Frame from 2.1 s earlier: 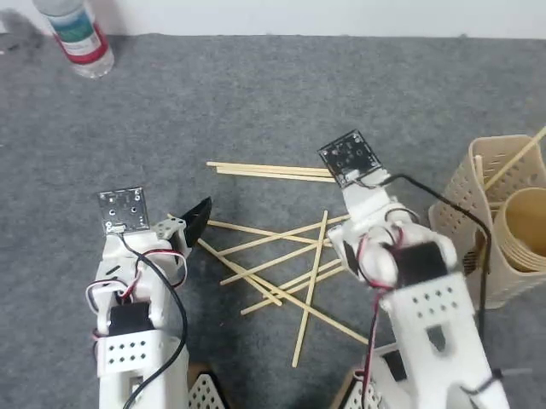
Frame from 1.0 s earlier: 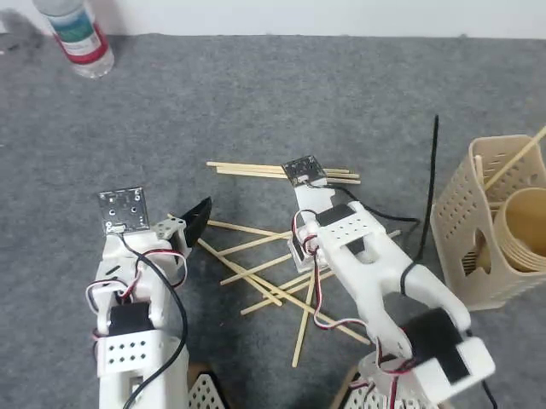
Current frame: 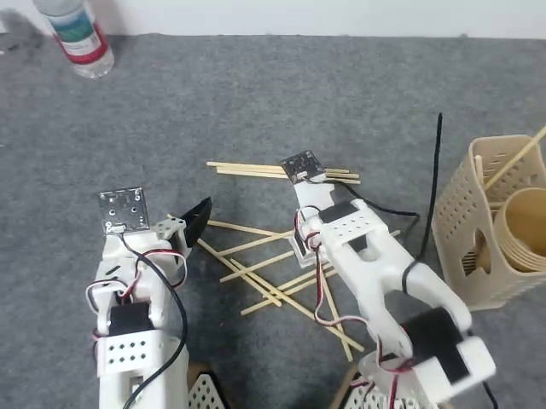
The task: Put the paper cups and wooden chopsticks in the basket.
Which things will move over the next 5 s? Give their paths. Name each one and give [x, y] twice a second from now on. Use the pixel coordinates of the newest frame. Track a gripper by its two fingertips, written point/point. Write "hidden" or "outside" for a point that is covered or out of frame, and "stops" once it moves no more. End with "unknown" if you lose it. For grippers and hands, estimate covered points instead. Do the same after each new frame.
wooden chopstick: [328, 288] [367, 243] hidden hidden hidden hidden [497, 158] [505, 158] [510, 158] stops
wooden chopstick: [482, 192] [482, 192] [482, 190] [482, 189] [482, 189] [482, 189] hidden hidden hidden hidden [488, 209]
left gripper: [139, 199]/[210, 197] [139, 199]/[210, 197] [139, 199]/[210, 197] [139, 199]/[210, 197] [139, 199]/[210, 197] [139, 199]/[210, 197] [139, 199]/[210, 197] [139, 199]/[210, 197] [134, 199]/[205, 195] [126, 199]/[196, 192] [118, 199]/[187, 189]
right gripper: [316, 249]/[322, 246] [352, 222]/[357, 219] [460, 157]/[462, 158] [544, 105]/[544, 109] [544, 103]/[544, 106] [544, 100]/[544, 103] [544, 101]/[544, 111] [474, 116]/[506, 114] [399, 164]/[444, 149] [353, 230]/[387, 212] [308, 296]/[330, 275]

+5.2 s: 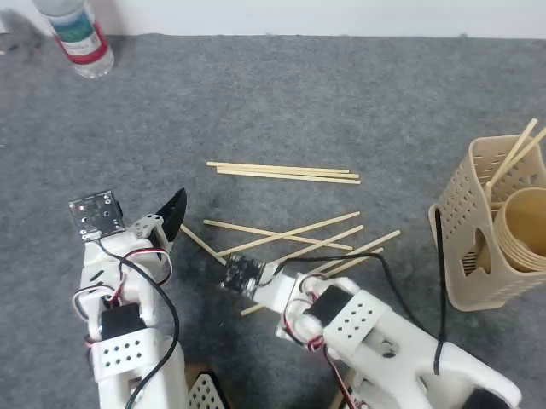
wooden chopstick: [291, 311] [291, 311] [293, 309] [309, 296] [328, 269] [324, 275] [320, 281] [316, 287] [313, 292] [310, 294] [308, 291]
wooden chopstick: [293, 255] [293, 255] [293, 255] [293, 248] [297, 218] [299, 213] [301, 208] stops
wooden chopstick: [224, 262] [224, 262] [223, 264] [223, 273] stops
right gripper: [290, 323]/[307, 300] [291, 321]/[303, 307] [298, 318]/[302, 313] [312, 303]/[316, 298] [330, 276]/[336, 270] [326, 280]/[336, 271] [322, 285]/[336, 272] [316, 288]/[334, 273] [308, 286]/[327, 271] [303, 287]/[321, 271] [300, 286]/[313, 275]

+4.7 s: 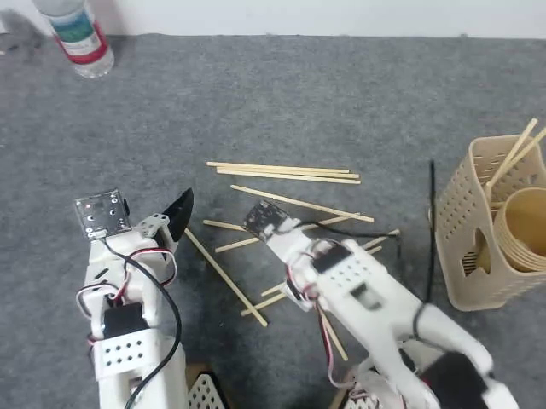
wooden chopstick: [308, 295] [308, 288] [313, 282] [327, 276] [417, 188] hidden hidden hidden hidden hidden hidden
wooden chopstick: [312, 281] [312, 282] [314, 284] [320, 290] stops
right gripper: [299, 289]/[318, 273] [300, 285]/[310, 276] [306, 280]/[311, 276] [320, 275]/[325, 270] [411, 181]/[418, 178] [466, 130]/[473, 129] [506, 94]/[513, 96] [508, 94]/[515, 95] [506, 98]/[515, 100] [520, 104]/[540, 109] [522, 108]/[544, 114]

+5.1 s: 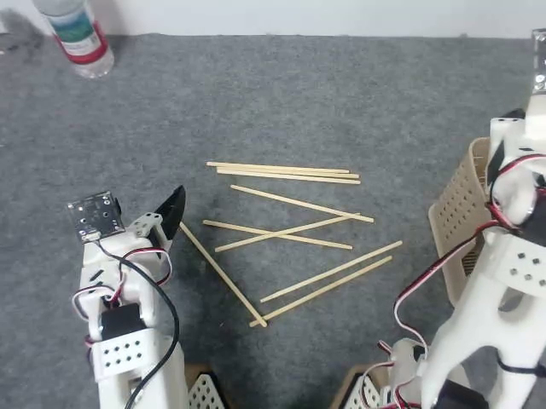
right gripper: [522, 108]/[544, 114] [473, 108]/[502, 109] [379, 152]/[401, 142] [335, 185]/[348, 167] [334, 187]/[343, 167] [329, 179]/[337, 161] [326, 173]/[331, 157] [327, 175]/[329, 167] [328, 176]/[330, 166] [327, 172]/[331, 160] [326, 168]/[332, 155]

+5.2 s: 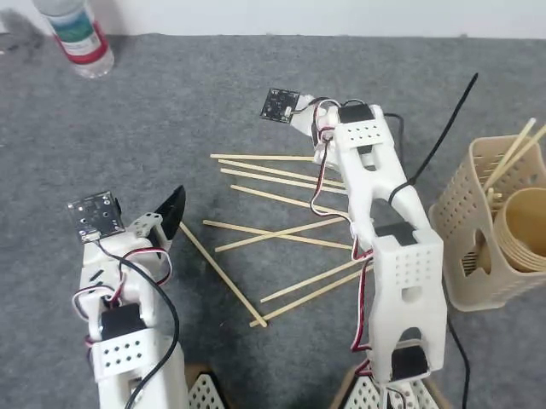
wooden chopstick: [282, 158] [282, 158] [282, 158] [282, 158] [286, 157] [319, 98] [421, 60] [454, 81] [479, 97] [529, 105] [531, 152]
right gripper: [326, 166]/[332, 153] [324, 167]/[329, 155] [322, 167]/[326, 158] [321, 168]/[322, 160] [322, 170]/[324, 164] [347, 122]/[351, 117] [423, 77]/[430, 75] [454, 107]/[461, 106] [472, 131]/[480, 132] [522, 108]/[530, 112] [533, 127]/[544, 133]

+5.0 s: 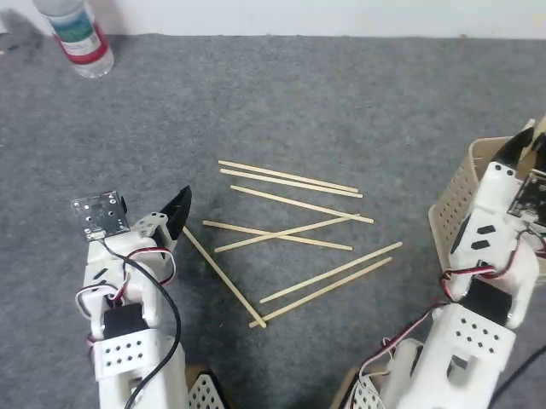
wooden chopstick: [531, 152] [525, 166] [493, 173] hidden [486, 175] stops
right gripper: [533, 127]/[544, 133] [536, 129]/[544, 145] [536, 129]/[544, 146] [475, 118]/[512, 125] [353, 178]/[379, 164] [331, 202]/[348, 183] [341, 199]/[356, 181] [341, 201]/[352, 185] [340, 206]/[346, 195] [328, 195]/[335, 181] [315, 195]/[320, 186]

